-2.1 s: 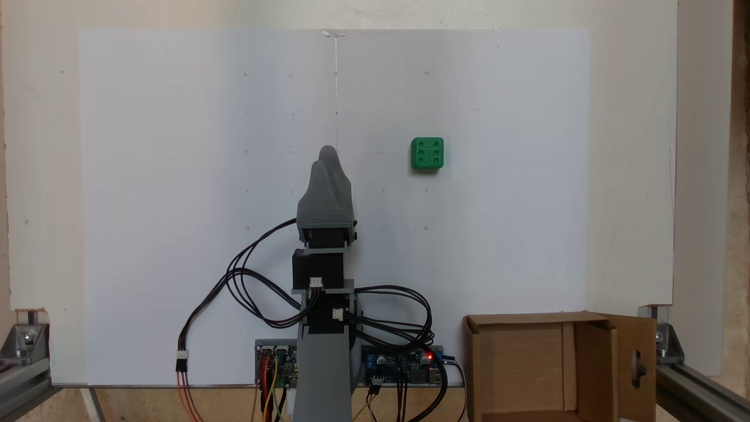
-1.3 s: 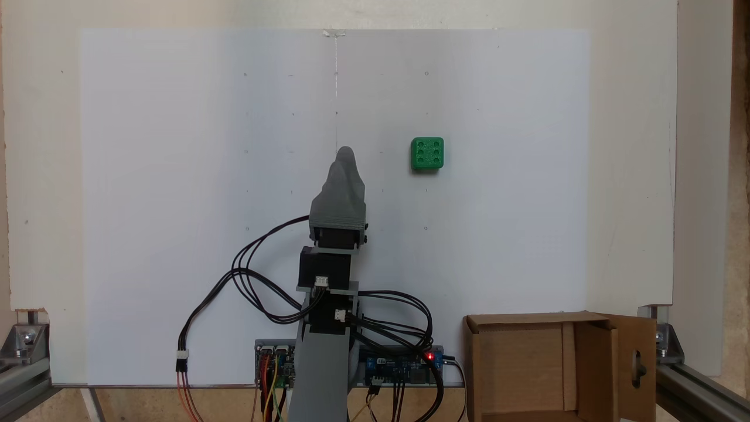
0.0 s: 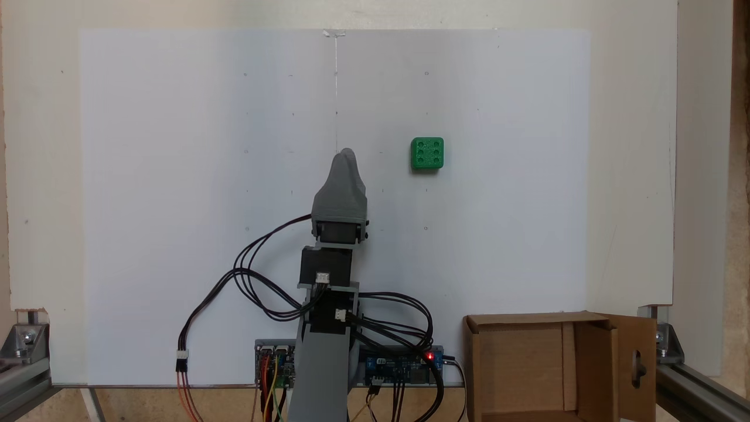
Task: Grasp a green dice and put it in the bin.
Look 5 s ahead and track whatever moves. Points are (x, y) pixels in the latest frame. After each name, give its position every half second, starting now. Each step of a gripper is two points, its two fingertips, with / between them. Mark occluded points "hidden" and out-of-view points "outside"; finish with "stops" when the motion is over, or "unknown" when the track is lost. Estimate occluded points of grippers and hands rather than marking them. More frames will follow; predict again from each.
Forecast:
gripper: (337, 162)/(340, 154) (345, 96)/(345, 118) (367, 124)/(359, 167) (389, 166)/(372, 215) (389, 145)/(385, 199) (418, 123)/(410, 175) (432, 108)/(423, 158) (430, 109)/(422, 158) (423, 114)/(417, 162) (423, 108)/(420, 156) (427, 108)/(423, 155)

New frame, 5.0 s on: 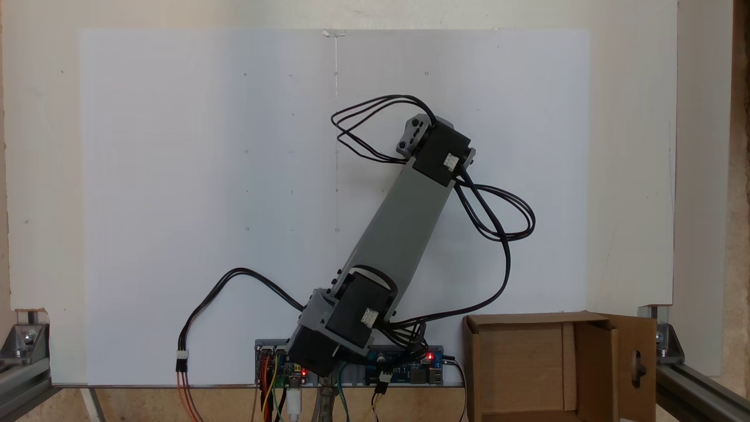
green dice: hidden hidden (428, 152) (428, 152) hidden hidden hidden hidden hidden (532, 300) (546, 374)
gripper: (427, 108)/(423, 155) (435, 105)/(430, 152) (437, 104)/(431, 150) (438, 105)/(432, 150) (437, 106)/(432, 149) (432, 116)/(428, 152) (431, 129)/(429, 151) (432, 118)/(430, 144) (478, 146)/(469, 172) (596, 291)/(570, 302) (586, 385)/(559, 386)

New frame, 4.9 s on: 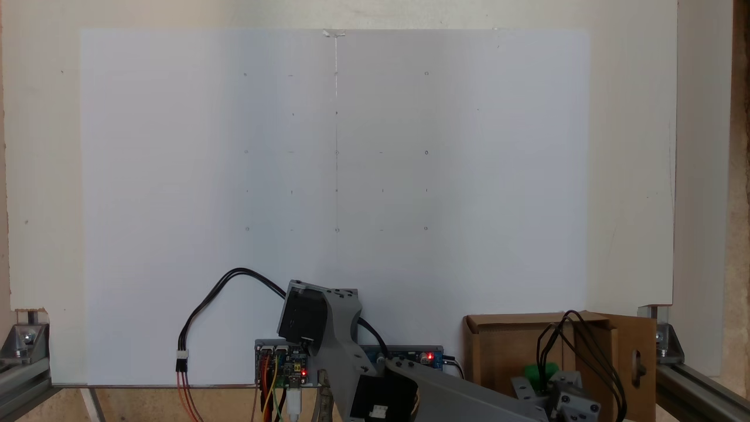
green dice: (541, 379) (566, 354) (556, 351) (545, 348) (539, 346) stops
gripper: (592, 384)/(564, 386) (604, 383)/(553, 385) (697, 272)/(627, 279) outside/(410, 51) (277, 39)/(294, 84) (295, 87)/(308, 104) (312, 117)/(323, 118) (319, 137)/(328, 133) (335, 151)/(341, 153) (324, 162)/(332, 157) (317, 163)/(326, 158)

